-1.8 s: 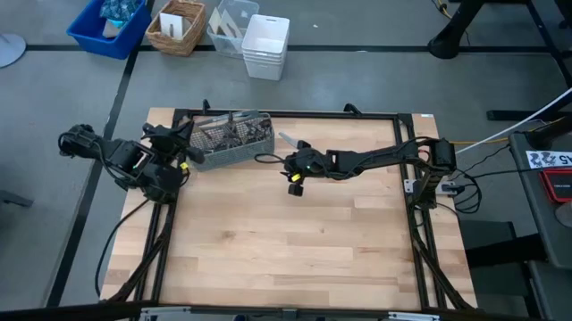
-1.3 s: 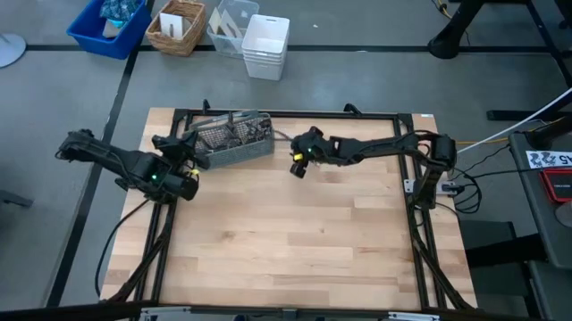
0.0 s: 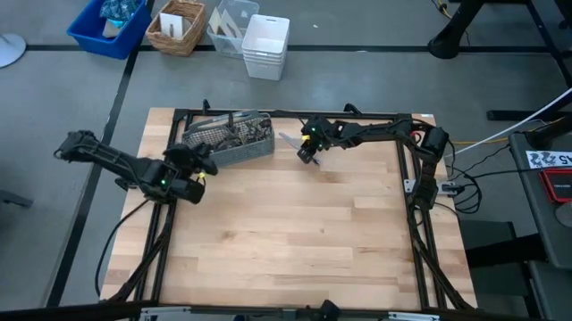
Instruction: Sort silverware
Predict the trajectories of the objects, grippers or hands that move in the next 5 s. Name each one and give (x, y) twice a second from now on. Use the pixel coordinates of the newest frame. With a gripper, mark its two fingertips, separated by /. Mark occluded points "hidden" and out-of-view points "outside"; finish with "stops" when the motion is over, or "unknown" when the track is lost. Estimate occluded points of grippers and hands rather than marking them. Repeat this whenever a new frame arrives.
robot's left gripper: (205, 143)/(211, 144) (211, 149)/(215, 151) (211, 152)/(216, 154) stops
robot's right gripper: (302, 148)/(306, 143) (303, 151)/(307, 146) (297, 155)/(301, 149) (291, 152)/(296, 147) (294, 157)/(299, 152) (299, 167)/(301, 164) (305, 179)/(306, 177) (301, 173)/(302, 171) (297, 161)/(299, 159) (297, 159)/(298, 157) (298, 151)/(298, 151)

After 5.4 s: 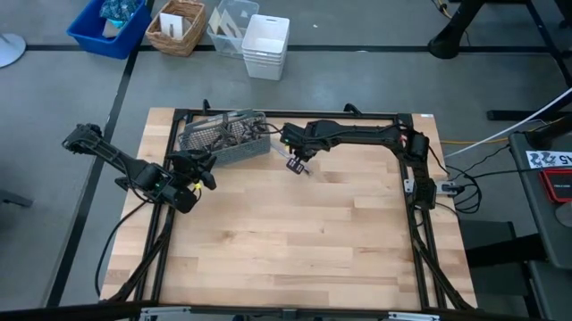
silver table knife: (291, 159) (291, 159) (291, 159) (291, 166) (291, 179) (286, 199) (279, 218) stops
robot's left gripper: (212, 154)/(217, 156) (212, 154)/(217, 156) (212, 154)/(217, 157) (212, 154)/(217, 157) (212, 154)/(217, 157) (217, 159)/(221, 162) (245, 198)/(246, 203) (268, 221)/(268, 227) (287, 222)/(286, 228) (285, 217)/(284, 222) (282, 214)/(281, 219)
robot's right gripper: (302, 154)/(303, 153) (309, 144)/(310, 143) (296, 155)/(297, 154) (296, 167)/(297, 166) (298, 183)/(299, 182) (294, 210)/(295, 209) (284, 224)/(284, 223) (295, 212)/(295, 211) (321, 194)/(322, 193) (330, 193)/(330, 191) (332, 193)/(332, 192)

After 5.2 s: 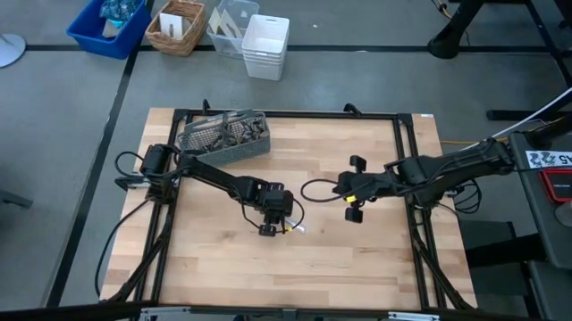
silver table knife: (281, 219) (281, 219) (276, 218) (264, 214) (250, 210) (235, 205) (227, 197) (230, 189) (233, 181) (232, 170) (226, 157)
robot's left gripper: (282, 213)/(281, 218) (281, 215)/(280, 221) (272, 218)/(272, 220) (272, 214)/(272, 215) (252, 209)/(252, 211) (239, 207)/(239, 209) (231, 195)/(231, 197) (238, 189)/(238, 191) (242, 180)/(243, 182) (239, 168)/(240, 170) (235, 154)/(235, 156)
robot's right gripper: (333, 192)/(333, 191) (337, 190)/(337, 189) (353, 180)/(353, 179) (360, 164)/(360, 163) (355, 174)/(356, 173) (353, 176)/(353, 175) (353, 176)/(353, 175) (353, 175)/(354, 174) (362, 171)/(362, 170) stops

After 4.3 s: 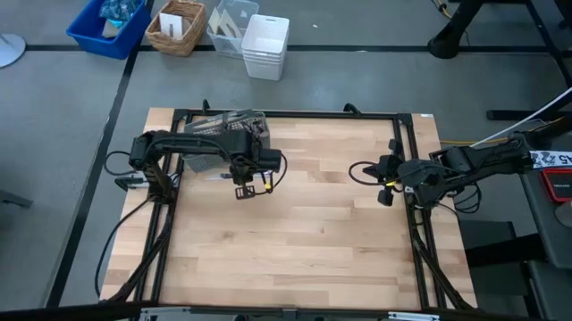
silver table knife: (234, 176) (229, 162) (224, 153) (221, 149) (218, 145) (217, 143) (218, 143) (221, 139) (221, 138) (219, 136) (217, 135)
robot's left gripper: (241, 173)/(242, 176) (236, 159)/(237, 161) (231, 144)/(232, 147) (222, 134)/(224, 136) stops
robot's right gripper: (363, 172)/(363, 171) (363, 172)/(363, 171) (357, 177)/(357, 176) (336, 169)/(336, 168) (305, 150)/(307, 145) (263, 142)/(264, 132) (246, 133)/(247, 125) (248, 127)/(249, 119) (248, 127)/(248, 120) (248, 127)/(248, 126) (252, 124)/(252, 123)

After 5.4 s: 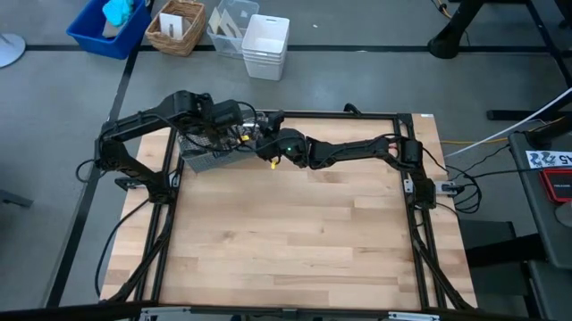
silver table knife: (217, 133) (220, 129) (223, 126) (225, 122) (225, 127) (225, 130) stops
robot's left gripper: (219, 125)/(220, 127) (188, 117)/(190, 119) (200, 134)/(202, 136) (224, 145)/(225, 147) (236, 147)/(237, 149) (226, 136)/(227, 139) (217, 124)/(223, 136) (216, 129)/(219, 142) (220, 133)/(223, 145) (218, 130)/(221, 142) (212, 124)/(216, 137)
robot's right gripper: (259, 122)/(259, 122) (268, 106)/(269, 105) (254, 112)/(254, 111) (250, 134)/(250, 132) (252, 141)/(252, 140) stops

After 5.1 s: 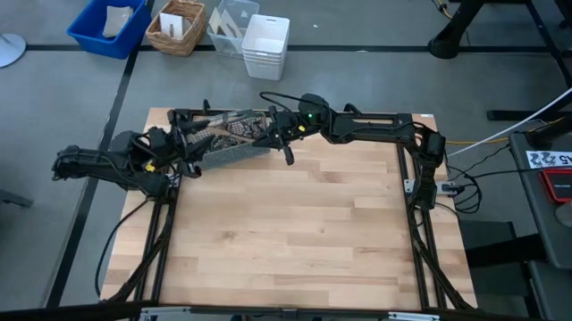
robot's left gripper: (211, 122)/(215, 135) (218, 129)/(220, 134) (217, 128)/(217, 128) (204, 117)/(204, 117) (191, 119)/(191, 119) (190, 123)/(190, 123) (191, 128)/(191, 128) (190, 127)/(192, 129) (182, 119)/(186, 123) (196, 142)/(198, 146) (219, 158)/(219, 164)
robot's right gripper: (253, 144)/(252, 142) (253, 143)/(252, 142) (252, 142)/(252, 140) (254, 143)/(252, 135) (264, 139)/(263, 133) (265, 144)/(264, 137) (265, 144)/(264, 137) (265, 144)/(264, 137) (273, 136)/(271, 129) (311, 141)/(310, 133) (338, 144)/(340, 136)

